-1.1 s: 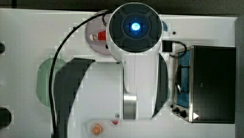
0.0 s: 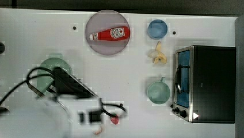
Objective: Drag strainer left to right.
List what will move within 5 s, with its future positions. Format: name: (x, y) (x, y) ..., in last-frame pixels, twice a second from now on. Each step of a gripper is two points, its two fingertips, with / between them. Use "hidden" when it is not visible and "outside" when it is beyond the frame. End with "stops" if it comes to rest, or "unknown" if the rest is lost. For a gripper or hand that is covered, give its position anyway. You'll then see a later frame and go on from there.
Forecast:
green oval strainer: (55, 82) (55, 82) (55, 82) (55, 82) (57, 83) (62, 83) (80, 81) (96, 82) (111, 84) (119, 84) (126, 84)
gripper: (95, 103)/(73, 84) (59, 99)/(44, 85) (54, 95)/(48, 78) (69, 90)/(67, 74) (70, 91)/(70, 76) (77, 92)/(76, 77) (91, 87)/(92, 71) (108, 91)/(109, 76) (120, 91)/(121, 76) (134, 90)/(135, 75) (141, 93)/(142, 78)

